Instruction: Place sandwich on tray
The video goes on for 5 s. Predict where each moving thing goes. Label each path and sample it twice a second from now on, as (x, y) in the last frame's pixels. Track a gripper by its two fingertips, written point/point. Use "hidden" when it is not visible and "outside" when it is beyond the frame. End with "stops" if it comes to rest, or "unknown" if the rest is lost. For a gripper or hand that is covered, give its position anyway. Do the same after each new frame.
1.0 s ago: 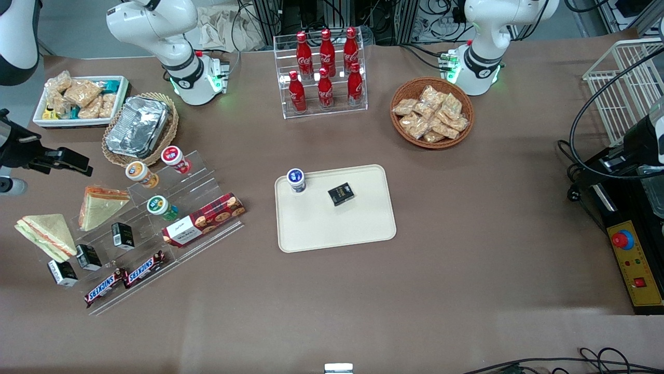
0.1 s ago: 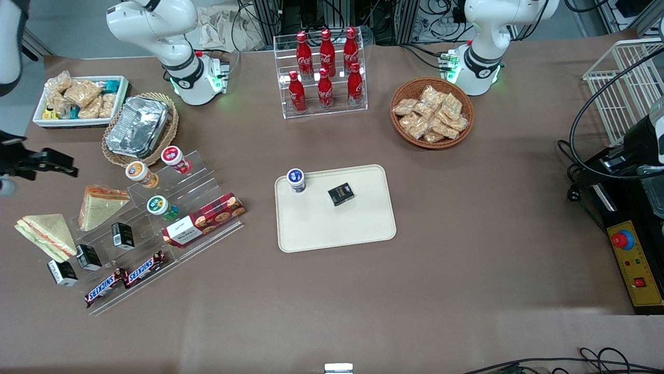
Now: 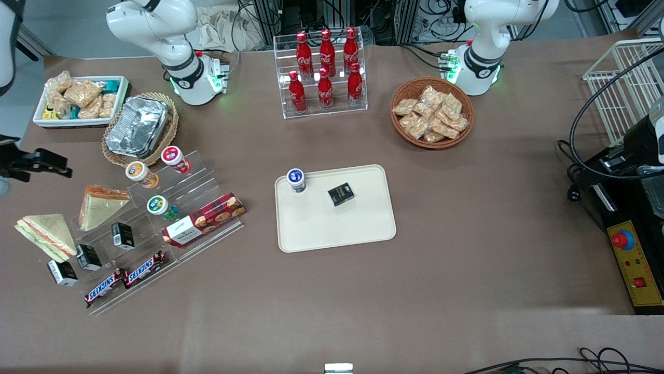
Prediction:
wrapped triangular sandwich: (48, 235) (48, 235) (48, 235) (48, 235) (48, 235) (47, 239) (46, 243) (70, 239) (168, 225) (265, 221) (296, 236)
gripper: (32, 178)/(70, 175) outside/(37, 184) outside/(30, 194) (15, 225)/(48, 207) (17, 237)/(50, 218) (29, 242)/(59, 224) (43, 240)/(55, 233) (49, 238)/(60, 228) (156, 224)/(160, 216) (251, 223)/(252, 216) (290, 239)/(290, 232)

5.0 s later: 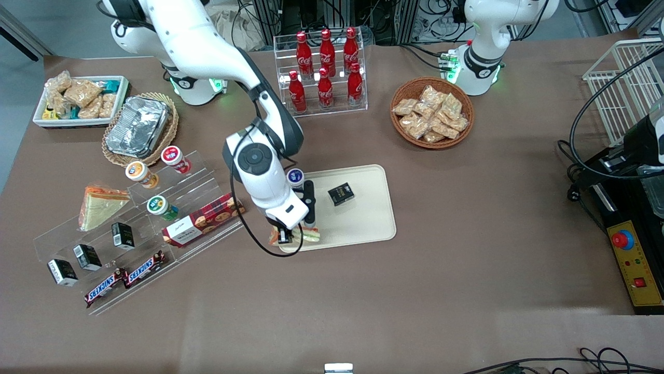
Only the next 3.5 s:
wrapped triangular sandwich: (296, 236) (311, 244) (332, 228) stops
gripper: (290, 239)/(290, 232) (305, 247)/(305, 241) (329, 231)/(328, 226) (334, 231)/(332, 221) (335, 237)/(339, 212) (269, 233)/(289, 206) (156, 230)/(190, 206) (81, 225)/(123, 206)

